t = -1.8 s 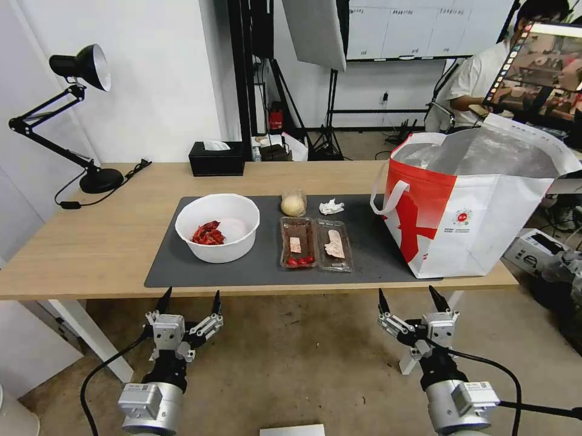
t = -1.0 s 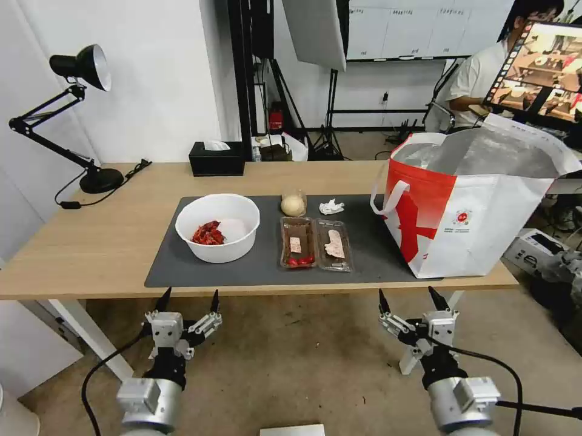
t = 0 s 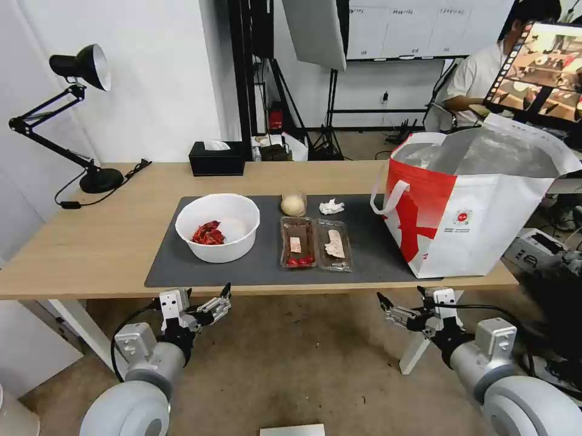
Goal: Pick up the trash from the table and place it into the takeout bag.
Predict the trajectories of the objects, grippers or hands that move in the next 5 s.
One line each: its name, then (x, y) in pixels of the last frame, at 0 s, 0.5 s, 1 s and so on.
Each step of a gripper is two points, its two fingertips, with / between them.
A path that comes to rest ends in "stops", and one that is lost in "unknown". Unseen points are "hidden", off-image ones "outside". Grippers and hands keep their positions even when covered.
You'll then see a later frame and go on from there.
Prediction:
robot's left gripper: (189, 291)/(229, 284) (205, 287)/(239, 272) (192, 281)/(229, 271) (179, 277)/(220, 272) (173, 288)/(216, 286) (171, 292)/(214, 290) (171, 293)/(213, 291) (170, 294)/(212, 291) stops
robot's right gripper: (420, 288)/(380, 294) (415, 283)/(375, 288) (368, 282)/(358, 254) (338, 278)/(335, 247) (338, 275)/(335, 243) (336, 276)/(332, 243) (334, 275)/(331, 243) (333, 272)/(329, 240) (334, 267)/(330, 236) (347, 250)/(341, 219) (338, 236)/(328, 207)

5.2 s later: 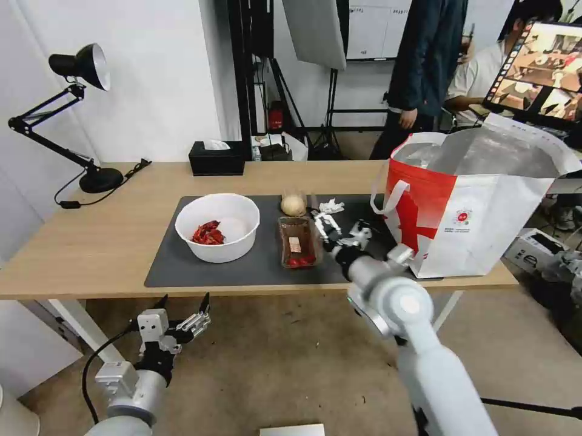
robot's left gripper: (165, 298)/(208, 295) (163, 298)/(207, 295) (161, 296)/(205, 292) (162, 295)/(206, 291) (161, 295)/(205, 292) (167, 291)/(210, 287) (184, 287)/(223, 283) (217, 280)/(241, 265) (234, 278)/(247, 255) (238, 269)/(251, 246) (253, 264)/(268, 240)
robot's right gripper: (318, 238)/(306, 209) (308, 252)/(294, 223) (320, 210)/(295, 199) (302, 194)/(293, 199) (290, 210)/(290, 210) (293, 217)/(293, 217) (300, 221)/(299, 221) (298, 220)/(298, 220) (289, 219)/(289, 219) (294, 218)/(294, 218) (296, 217)/(296, 217)

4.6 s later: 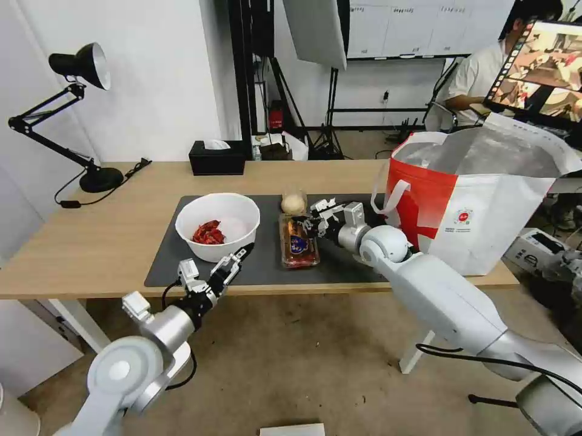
clear plastic clamshell food box: (298, 241) (298, 241) (298, 241) (298, 241) (298, 241) (298, 241) (298, 241) (298, 241) (297, 241) (294, 238) (302, 227)
robot's left gripper: (240, 267)/(252, 244) (256, 264)/(271, 240) (265, 259)/(281, 236) (268, 255)/(286, 232) (272, 255)/(292, 232) (276, 255)/(296, 232) (280, 253)/(299, 231) (279, 254)/(296, 235) (285, 250)/(290, 244) (285, 246)/(286, 246) (294, 232)/(294, 232)
robot's right gripper: (294, 218)/(294, 218) (295, 217)/(295, 217) (296, 217)/(296, 217) (298, 216)/(298, 216) (299, 216)/(299, 217) (299, 217)/(299, 217) (300, 217)/(300, 217) (300, 216)/(300, 216) (300, 215)/(300, 216) (300, 214)/(300, 214) (338, 202)/(335, 203)

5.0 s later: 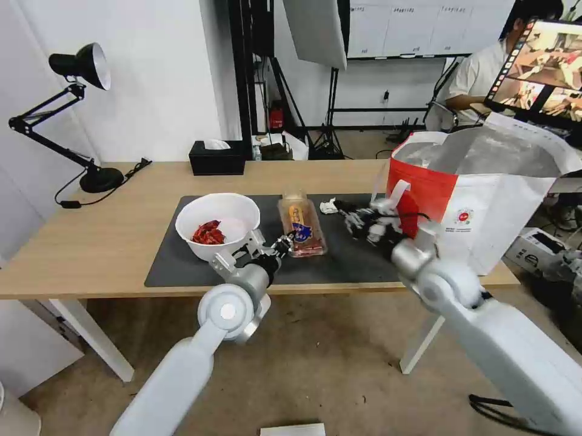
clear plastic clamshell food box: (302, 227) (326, 177) (350, 126) (419, 110) (446, 119) hidden hidden hidden hidden hidden hidden
robot's left gripper: (294, 232)/(294, 232) (284, 183)/(284, 183) (341, 133)/(341, 132) (407, 115)/(407, 115) (433, 127)/(433, 127) (430, 133)/(437, 135) (413, 124)/(445, 134) (335, 141)/(377, 156) (255, 193)/(293, 206) (200, 230)/(241, 238) (178, 280)/(219, 289)
robot's right gripper: (338, 202)/(335, 203) (381, 237)/(356, 250) (424, 280)/(383, 295) (424, 299)/(383, 311) (420, 302)/(380, 314) (416, 305)/(376, 317) (409, 306)/(370, 318) (410, 302)/(370, 313) (402, 298)/(364, 310) (399, 297)/(361, 310) (411, 303)/(371, 316)

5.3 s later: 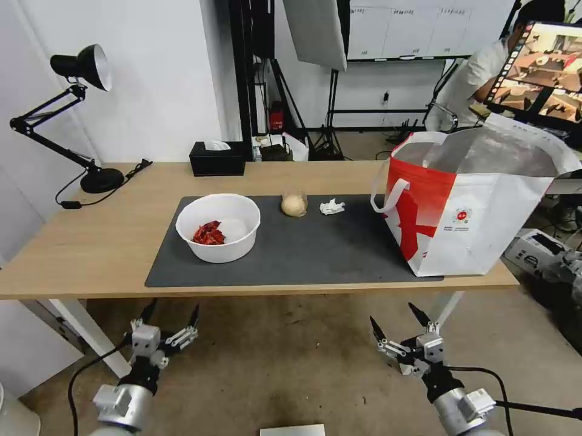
robot's left gripper: (155, 302)/(198, 308) (160, 306)/(203, 311) (164, 307)/(206, 313) (166, 300)/(208, 306) (167, 295)/(208, 301) (163, 298)/(205, 303) (162, 299)/(204, 304) (162, 301)/(204, 306) (162, 301)/(204, 306) (165, 300)/(207, 305) (166, 297)/(208, 302)
robot's right gripper: (411, 305)/(372, 318) (411, 307)/(372, 320) (410, 305)/(371, 319) (380, 269)/(345, 289) (348, 219)/(316, 237) (340, 198)/(306, 203) (335, 201)/(302, 202) (339, 197)/(306, 196) (341, 196)/(310, 196) (346, 200)/(315, 201) (347, 206)/(317, 207)

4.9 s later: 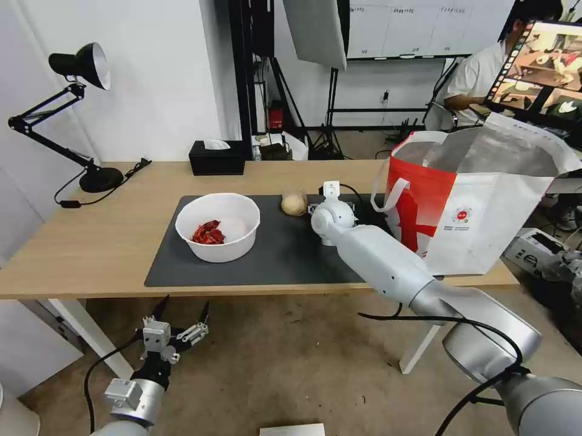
crumpled white tissue: hidden hidden hidden hidden hidden (391, 119) (412, 120) (447, 122) hidden hidden hidden
robot's left gripper: (166, 298)/(208, 303) (166, 299)/(208, 304) (169, 302)/(211, 307) (171, 302)/(212, 307) (169, 304)/(211, 309) (170, 305)/(211, 310) (173, 304)/(214, 309) (174, 304)/(216, 310) (175, 302)/(217, 308) (176, 300)/(218, 305) (183, 303)/(224, 308)
robot's right gripper: (347, 205)/(317, 206) (349, 206)/(319, 207) (345, 206)/(330, 206) (340, 204)/(340, 204) (347, 168)/(347, 168) (359, 130)/(359, 130) (434, 110)/(434, 110) (446, 121)/(441, 121) (462, 123)/(428, 122) (432, 124)/(384, 126) (399, 199)/(357, 210)

